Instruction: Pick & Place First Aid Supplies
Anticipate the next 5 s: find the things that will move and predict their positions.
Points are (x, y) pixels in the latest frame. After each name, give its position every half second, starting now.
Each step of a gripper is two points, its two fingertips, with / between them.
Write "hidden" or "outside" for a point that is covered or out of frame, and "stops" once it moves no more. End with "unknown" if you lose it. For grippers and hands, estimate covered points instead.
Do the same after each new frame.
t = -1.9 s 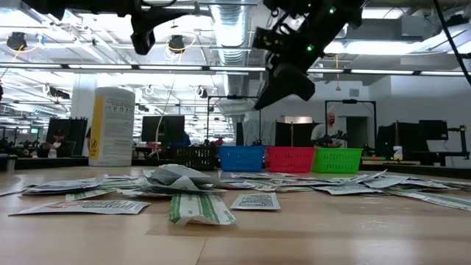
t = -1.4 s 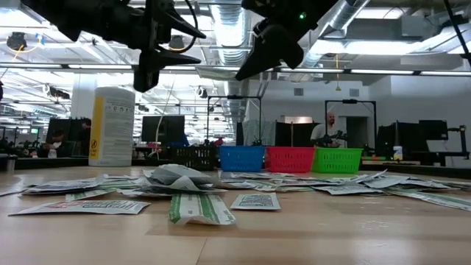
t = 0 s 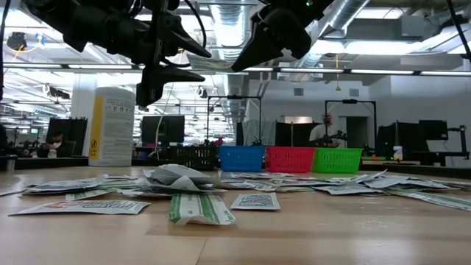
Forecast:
green and white bandage packet: (211, 64) (213, 67) (218, 69) (215, 82) (201, 106) (188, 145) hidden hidden hidden hidden hidden
robot's left gripper: (204, 79)/(209, 58) (207, 69)/(207, 69) (207, 70)/(207, 69) (210, 82)/(210, 82) (193, 111)/(194, 111) (186, 146)/(187, 145) (187, 137)/(193, 131) (186, 134)/(195, 125) (187, 103)/(194, 96) (192, 71)/(196, 61) (199, 44)/(199, 25)
robot's right gripper: (234, 71)/(234, 71) (234, 74)/(234, 73) (236, 83)/(238, 79) (242, 92)/(246, 89) (246, 98)/(250, 95) (244, 98)/(248, 96) (245, 99)/(248, 97) (246, 100)/(249, 98) (248, 103)/(251, 101) (248, 103)/(250, 103) (243, 92)/(245, 94)

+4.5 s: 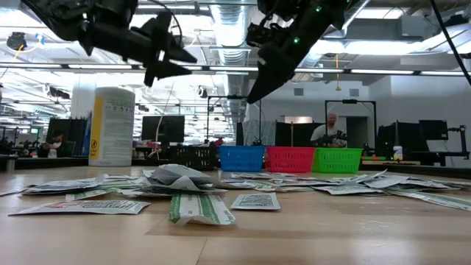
green and white bandage packet: (437, 199) (437, 199) (437, 199) (437, 199) (437, 199) (437, 199) (437, 199) (437, 199) (438, 199) (436, 183) (414, 126)
robot's left gripper: (192, 71)/(196, 61) (199, 44)/(199, 25) (190, 16)/outside (181, 1)/outside (184, 5)/outside stops
robot's right gripper: (248, 103)/(250, 103) (243, 92)/(245, 94) (249, 82)/(251, 87) (272, 84)/(277, 94) (412, 102)/(414, 117) (421, 108)/(436, 121) (438, 190)/(460, 191) (469, 240)/outside outside outside (466, 114)/(467, 117)

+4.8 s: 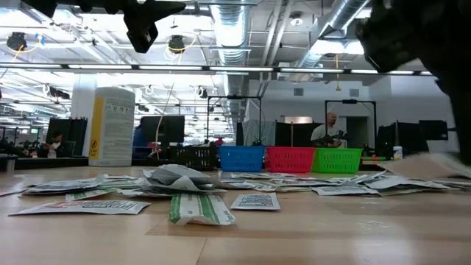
green and white bandage packet: (434, 166) (384, 65) (226, 4) hidden hidden hidden hidden hidden (187, 79) (184, 95) (180, 116)
robot's left gripper: (184, 6)/outside (184, 6)/outside (181, 1)/outside outside outside outside outside (170, 23)/(169, 22) (176, 70)/(176, 70) (171, 90)/(171, 90) (177, 112)/(177, 111)
robot's right gripper: outside (410, 33)/(410, 36) outside outside outside outside outside outside/(201, 15) (213, 38)/(223, 54) (236, 74)/(241, 79) (239, 84)/(240, 84)

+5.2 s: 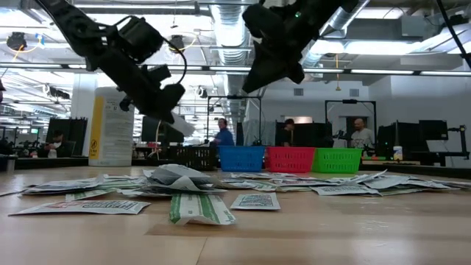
green and white bandage packet: (178, 124) (180, 132) (187, 134) hidden hidden hidden hidden hidden hidden hidden hidden
robot's left gripper: (173, 122)/(173, 122) (181, 125)/(181, 125) (189, 124)/(191, 124) (193, 127)/(196, 125) (183, 136)/(189, 134) (195, 130)/(196, 125) (186, 153)/(187, 154) (186, 145)/(190, 146) (180, 136)/(187, 136) (183, 108)/(189, 105) (189, 84)/(193, 74)
robot's right gripper: (245, 91)/(245, 91) (249, 95)/(249, 96) (249, 95)/(249, 96) (249, 95)/(249, 96) (248, 95)/(249, 95) (248, 95)/(249, 95) (248, 95)/(248, 95) (248, 95)/(249, 95) (248, 95)/(249, 95) (248, 93)/(249, 93) (252, 133)/(252, 134)

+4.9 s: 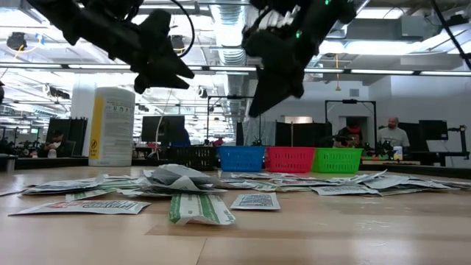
green and white bandage packet: (254, 176) (254, 176) (254, 176) (255, 176) (256, 176) (256, 177) (250, 167) (227, 125) (203, 82) (200, 76) (194, 72)
robot's left gripper: (188, 86)/(193, 77) (189, 79)/(191, 68) (189, 80)/(191, 68) (189, 79)/(192, 67) (190, 77)/(193, 65) (190, 77)/(193, 65) (190, 77)/(193, 65) (188, 78)/(193, 61) (182, 81)/(188, 61) (180, 81)/(186, 62) (179, 79)/(185, 58)
robot's right gripper: (250, 118)/(251, 119) (256, 151)/(258, 151) (261, 162)/(262, 161) (275, 179)/(275, 177) (280, 185)/(280, 183) (278, 184)/(278, 184) (275, 177)/(275, 177) (246, 132)/(246, 132) (222, 86)/(222, 86) (220, 81)/(220, 81) (214, 76)/(214, 76)

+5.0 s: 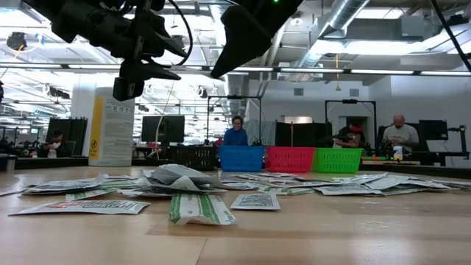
green and white bandage packet: (194, 72) (191, 69) (191, 70) (191, 70) (194, 71) (197, 72) (197, 75) (193, 89) (193, 105) (197, 122) (198, 129)
robot's left gripper: (179, 79)/(185, 58) (182, 72)/(183, 65) (183, 69)/(183, 68) (183, 69)/(183, 68) (183, 69)/(183, 69) (183, 70)/(183, 70) (184, 72)/(184, 71) (188, 87)/(188, 87) (186, 106)/(186, 105) (192, 126)/(192, 125) (193, 125)/(194, 123)
robot's right gripper: (214, 76)/(214, 76) (211, 74)/(211, 74) (210, 73)/(211, 73) (208, 74)/(212, 71) (209, 74)/(215, 72) (240, 93)/(245, 85) (248, 94)/(253, 86) (248, 94)/(254, 88) (248, 96)/(254, 90) (248, 99)/(254, 94) (248, 102)/(254, 97)

